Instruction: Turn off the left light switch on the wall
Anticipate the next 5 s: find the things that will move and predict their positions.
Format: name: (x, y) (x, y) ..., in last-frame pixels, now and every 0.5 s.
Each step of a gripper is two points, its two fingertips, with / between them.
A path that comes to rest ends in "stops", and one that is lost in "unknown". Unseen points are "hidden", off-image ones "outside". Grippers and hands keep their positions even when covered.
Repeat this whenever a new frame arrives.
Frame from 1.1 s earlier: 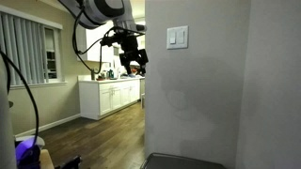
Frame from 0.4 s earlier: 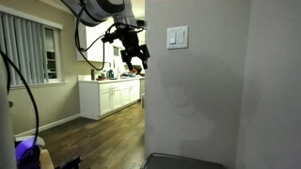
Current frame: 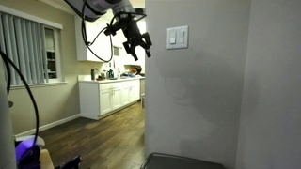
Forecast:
gripper: (149, 57)/(138, 60) (158, 50)/(153, 53) (162, 48)/(162, 48) (165, 42)/(165, 42) (178, 36)/(178, 36) (174, 43)/(174, 43) (172, 44)/(172, 44) (171, 42)/(171, 42) (175, 40)/(175, 40) (174, 42)/(174, 42) (171, 46)/(171, 46)

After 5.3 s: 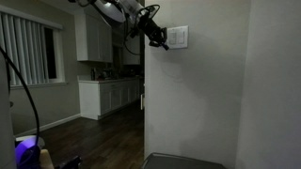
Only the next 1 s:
gripper: (168, 49)/(168, 49) (166, 50)/(166, 50) (167, 50)/(163, 53)

